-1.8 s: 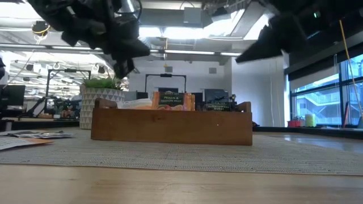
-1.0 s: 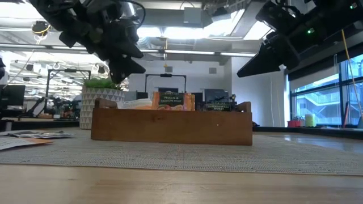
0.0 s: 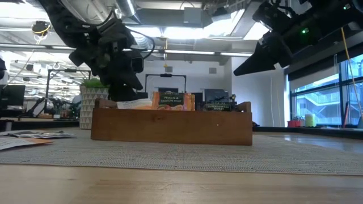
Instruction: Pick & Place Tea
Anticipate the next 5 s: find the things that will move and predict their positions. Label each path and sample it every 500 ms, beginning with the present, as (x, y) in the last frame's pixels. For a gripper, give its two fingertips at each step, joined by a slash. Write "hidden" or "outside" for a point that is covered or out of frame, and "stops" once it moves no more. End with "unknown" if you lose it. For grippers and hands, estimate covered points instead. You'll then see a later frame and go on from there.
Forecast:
white and orange Tazo tea packet: (135, 118) (135, 116) (132, 103) (129, 91) (127, 96) (125, 114) stops
robot's left gripper: (142, 102)/(142, 90) (141, 101)/(141, 92) (145, 87)/(145, 87) (136, 62)/(136, 62) (141, 81)/(141, 81) (139, 101)/(139, 100) (138, 101)/(138, 100) (134, 61)/(134, 57) (122, 14)/(120, 4) (81, 51)/(78, 40) (22, 116)/(15, 105)
robot's right gripper: (234, 74)/(236, 72) (234, 74)/(236, 72) (234, 74)/(236, 72) (234, 74)/(235, 73) (233, 74)/(235, 73) (233, 74)/(235, 73) (233, 75)/(235, 73) (235, 78)/(236, 77) (242, 89)/(243, 88) (235, 79)/(236, 80) (219, 43)/(220, 48)

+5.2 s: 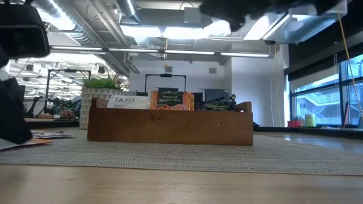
robot's left gripper: (24, 138)/(19, 130) (0, 87)/outside outside outside outside outside outside outside outside outside outside/(4, 137)
robot's right gripper: (204, 2)/(201, 11) (133, 37)/(134, 38) (54, 44)/(62, 43) (18, 115)/(29, 106) (46, 142)/(54, 131) (47, 152)/(54, 142) (48, 154)/(55, 144) (46, 153)/(53, 143) stops

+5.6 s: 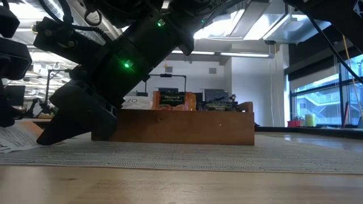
white and orange Tazo tea packet: (18, 138) (16, 136) (8, 130) hidden (98, 9) hidden hidden hidden hidden hidden hidden
robot's left gripper: (0, 135)/(7, 127) outside/(2, 129) outside (7, 52)/(7, 52) (82, 4)/(82, 3) outside outside outside outside outside outside
robot's right gripper: (46, 151)/(53, 141) (42, 149)/(50, 139) (52, 139)/(60, 129) (82, 68)/(88, 65) outside outside outside outside outside outside outside

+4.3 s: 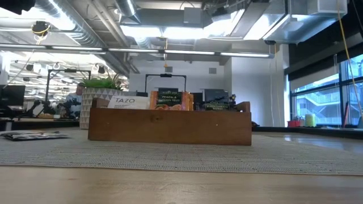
white and orange Tazo tea packet: hidden hidden hidden hidden hidden hidden (140, 20) (136, 54) (135, 80) (142, 84) (132, 105)
robot's right gripper: outside outside outside outside outside outside (155, 18)/(155, 18) (146, 43)/(146, 43) (150, 74)/(150, 74) (158, 78)/(158, 79) (158, 80)/(160, 81)

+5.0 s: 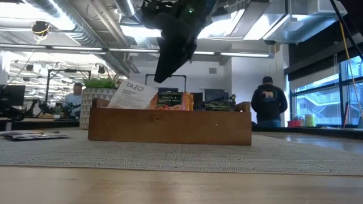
white and orange Tazo tea packet: (132, 105) (132, 105) (132, 105) (132, 105) (132, 105) (130, 105) (130, 104) (129, 102) (128, 102) (137, 74) (123, 93)
robot's left gripper: outside outside outside (145, 46)/(143, 36) (147, 59)/(143, 52) (142, 86)/(138, 81) (139, 93)/(135, 87) (136, 92)/(133, 85) (135, 89)/(135, 88) (143, 61)/(143, 61) (126, 77)/(126, 77)
robot's right gripper: (158, 80)/(160, 81) (185, 59)/(185, 59) (236, 23)/(235, 26) (242, 47)/(241, 49) (250, 74)/(250, 76) (250, 78)/(250, 79) stops

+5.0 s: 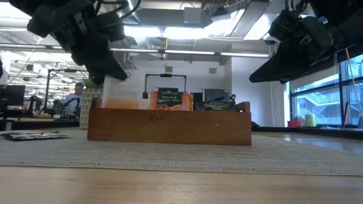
white and orange Tazo tea packet: (127, 117) (127, 117) (126, 117) (126, 117) (125, 117) (125, 117) (124, 117) (118, 117) (109, 117) (103, 117) (103, 117)
white and orange Tazo tea packet: (123, 93) (122, 94) (123, 106) (123, 111) (122, 111) (123, 114) (121, 114) (114, 114) (104, 113) (98, 113) (98, 113)
wooden tea box: (170, 124) (170, 124) (169, 124) (168, 124) (168, 124) (168, 124) (167, 124) (161, 124) (151, 124) (145, 124) (145, 124)
pile of dark tea packets: (35, 135) (35, 135) (35, 135) (35, 135) (35, 135) (35, 135) (32, 135) (27, 137) (21, 138) (17, 139) (17, 139)
grey woven table mat: (181, 152) (181, 152) (181, 152) (181, 152) (181, 152) (181, 152) (180, 153) (176, 154) (169, 156) (166, 158) (166, 158)
robot's left gripper: (126, 77)/(126, 77) (126, 81)/(125, 81) (126, 93)/(126, 93) (125, 99)/(125, 98) (118, 95)/(114, 88) (72, 107)/(66, 102) (45, 135)/(38, 134) (7, 140)/outside (8, 138)/outside (22, 137)/(11, 133) (26, 134)/(15, 128)
robot's right gripper: (251, 78)/(250, 79) (250, 78)/(250, 79) (250, 77)/(249, 79) (250, 77)/(249, 79) (250, 77)/(249, 79) (250, 76)/(249, 78) (249, 75)/(248, 77) (249, 75)/(249, 77) (243, 42)/(240, 45) (212, 92)/(208, 93) (122, 114)/(122, 113)

